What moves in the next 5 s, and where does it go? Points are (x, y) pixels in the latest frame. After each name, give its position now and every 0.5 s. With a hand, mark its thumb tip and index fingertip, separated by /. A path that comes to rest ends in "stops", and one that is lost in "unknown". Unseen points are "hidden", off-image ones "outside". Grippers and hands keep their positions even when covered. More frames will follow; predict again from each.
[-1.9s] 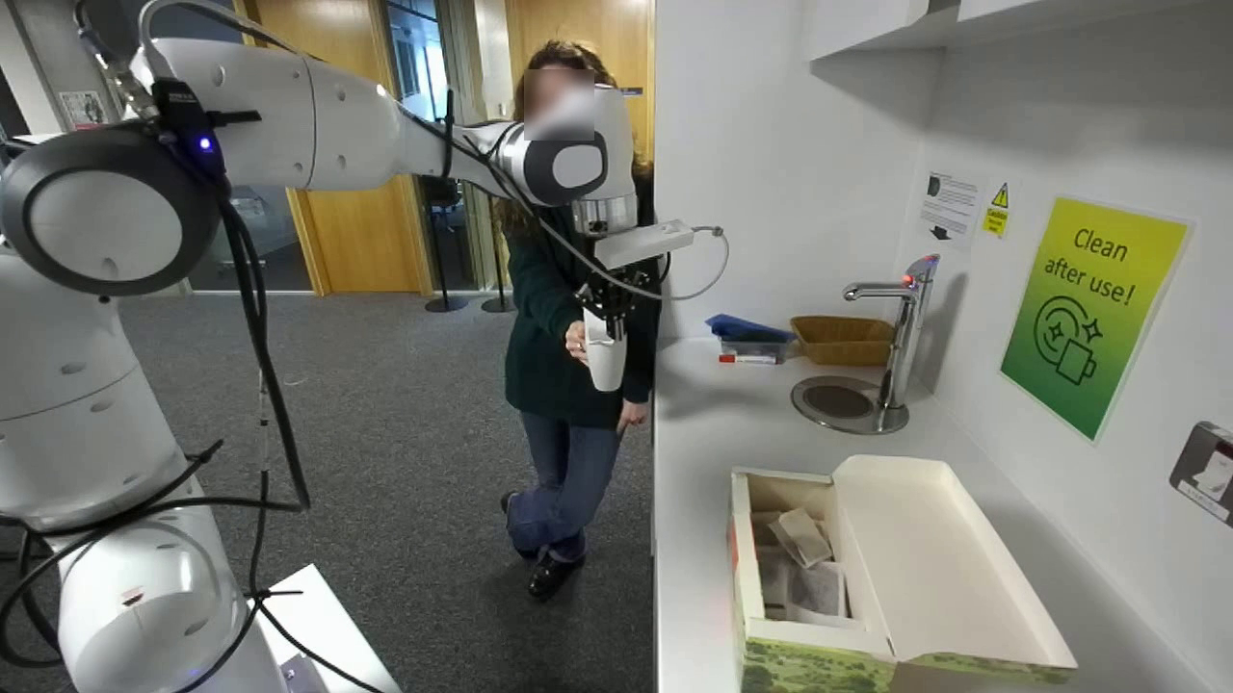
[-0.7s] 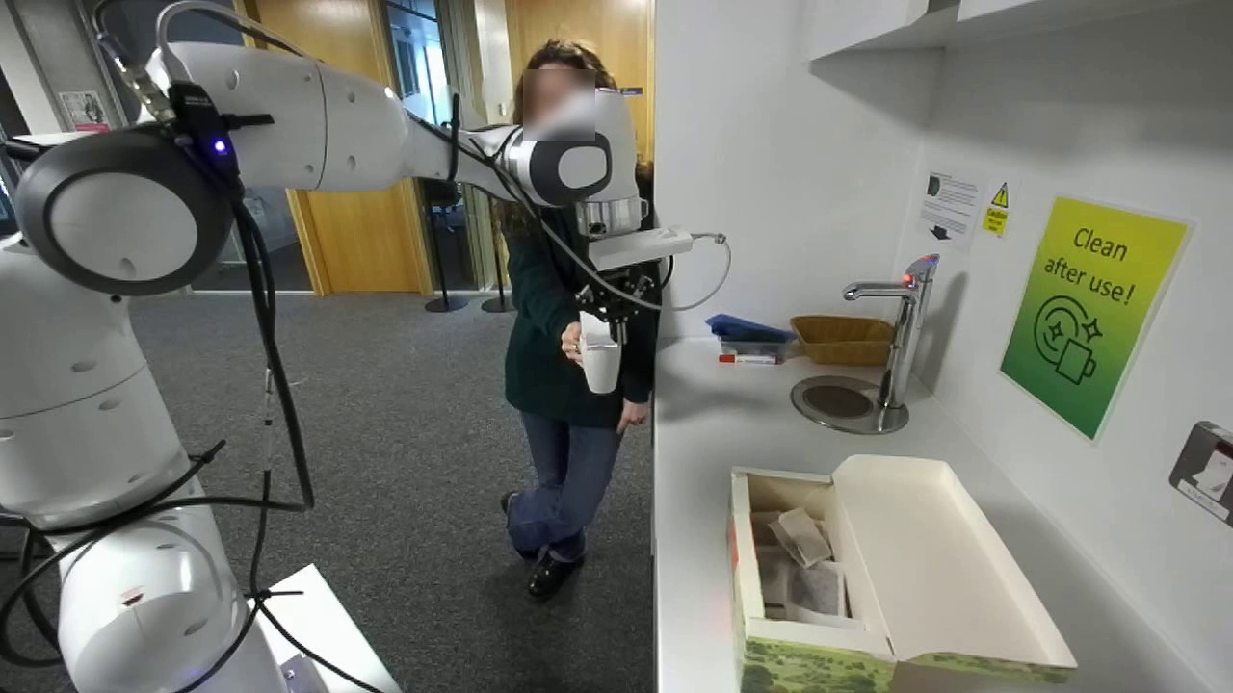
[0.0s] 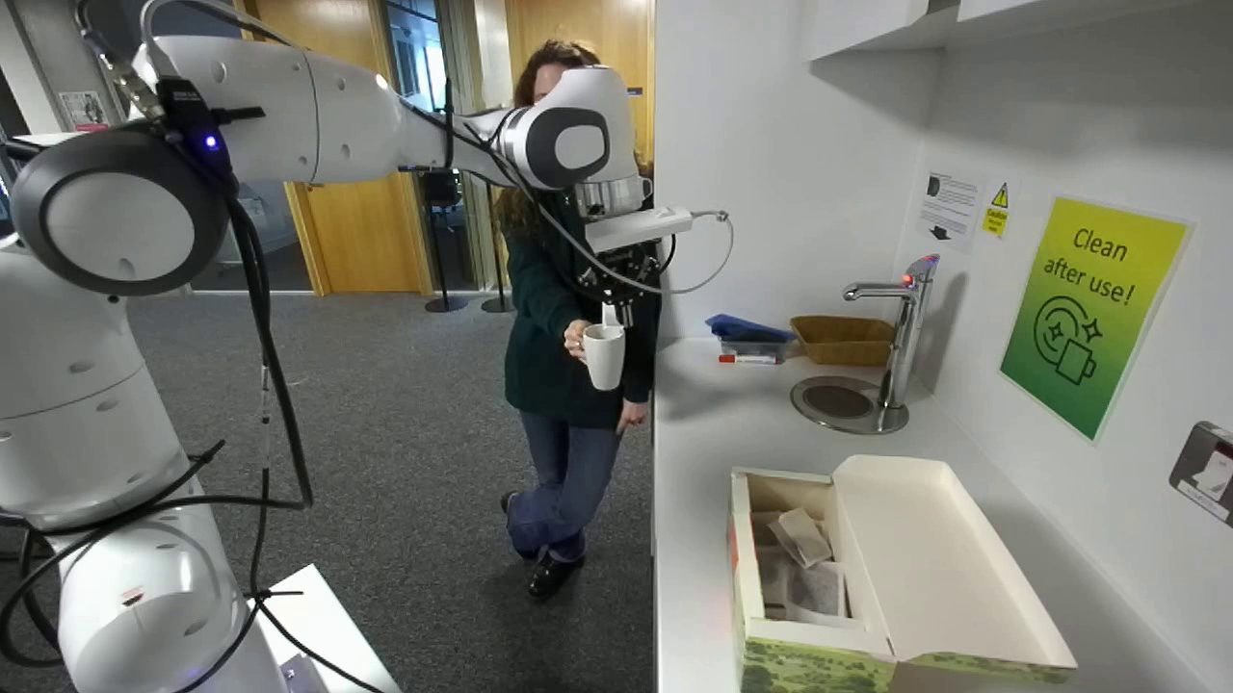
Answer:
white mug: (603, 356) (611, 354) (611, 348) (577, 288) (543, 229) (522, 191) (528, 199) (533, 207) (533, 221) (522, 237) (519, 261)
tea bag: (609, 318) (611, 318) (615, 318) hidden hidden hidden hidden hidden (534, 199) (524, 210) (521, 234)
hand on the left: (586, 329)/(582, 343) (593, 323)/(589, 339) (591, 320)/(588, 335) (559, 271)/(559, 284) (526, 223)/(530, 234) (506, 191)/(512, 201) (510, 194)/(515, 204) (514, 196)/(518, 208) (513, 204)/(517, 217) (503, 219)/(505, 233) (502, 242)/(502, 256)
hand on the right: (624, 418)/(618, 431) (626, 418)/(619, 433) (626, 418)/(620, 433) (626, 418)/(620, 433) (626, 418)/(620, 433) (626, 418)/(620, 433) (626, 418)/(620, 433) (626, 418)/(620, 433) (618, 417)/(612, 433) (587, 405)/(579, 422) (528, 285)/(514, 294)

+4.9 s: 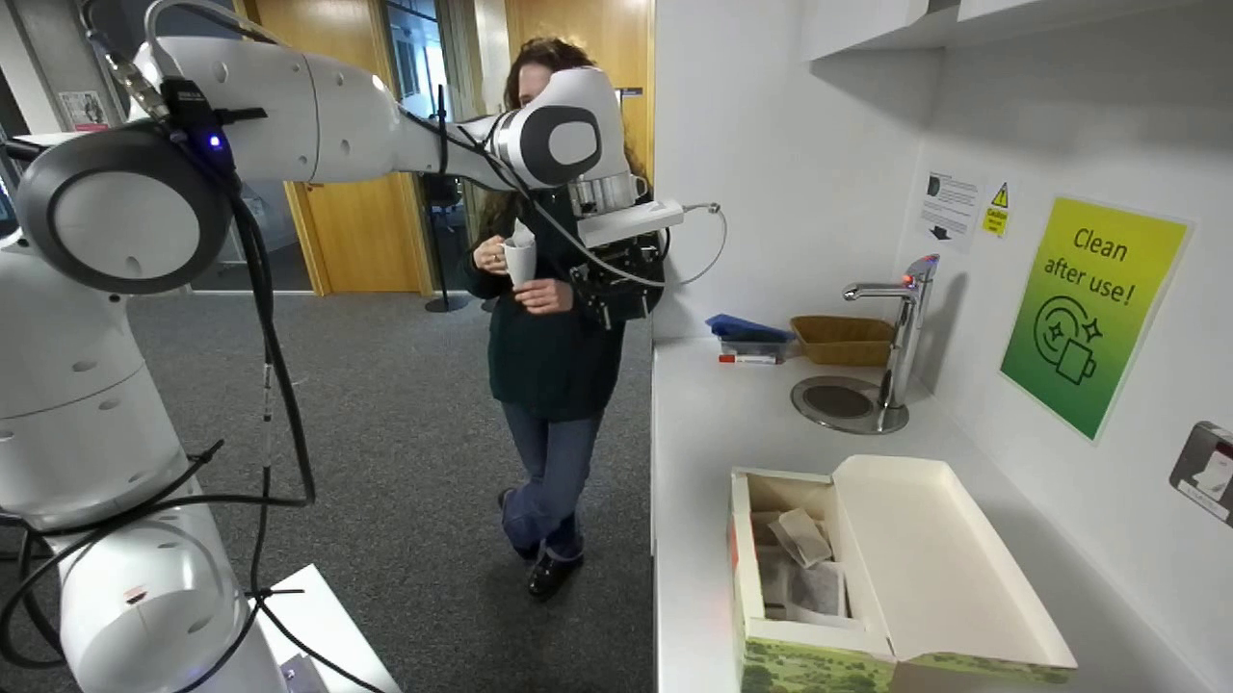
white mug: (520, 262) (515, 258) (511, 252) (507, 258) (547, 283) (546, 292) (520, 292) (515, 292) (500, 278) (486, 265) (496, 260)
tea bag: (522, 235) (515, 231) (511, 225) (506, 229) (549, 258) hidden (703, 418) stops
hand on the left: (503, 243)/(503, 256) (499, 239)/(497, 252) (493, 233)/(493, 246) (488, 238)/(490, 252) (528, 262)/(530, 275) (529, 273)/(527, 286) (502, 271)/(502, 284) (499, 273)/(498, 286) (487, 259)/(485, 271) (476, 246)/(473, 258) (486, 243)/(482, 255)
hand on the right: (528, 285)/(514, 295) (528, 287)/(513, 293) (522, 289)/(507, 295) (526, 289)/(511, 294) (559, 262)/(553, 258) (646, 293)/(653, 303) (671, 373)/(684, 389) (610, 360)/(605, 370) (589, 291)/(585, 293) (568, 227)/(566, 221) outside

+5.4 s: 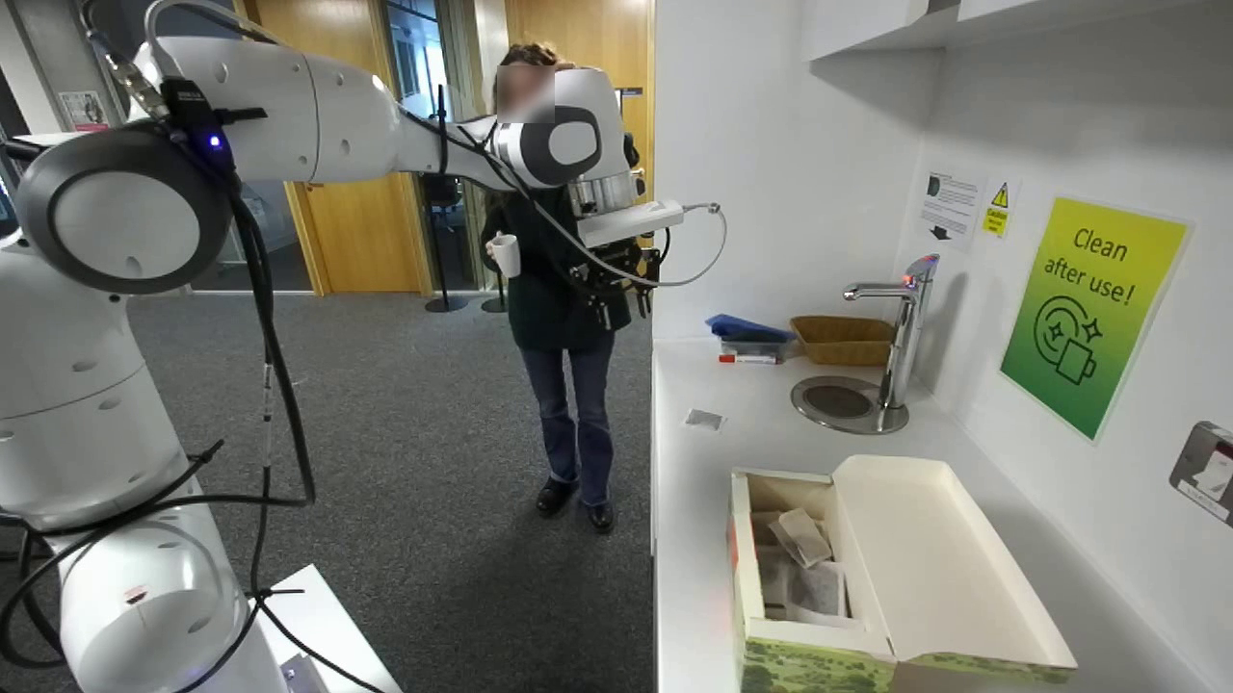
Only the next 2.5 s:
white mug: (505, 256) (492, 260) (481, 266) (475, 282) (468, 299) (464, 310)
hand on the left: (493, 241)/(489, 252) (481, 243)/(476, 255) (470, 246)/(464, 260) (467, 262)/(459, 274) (464, 277)/(454, 287) (462, 287)/(451, 296)

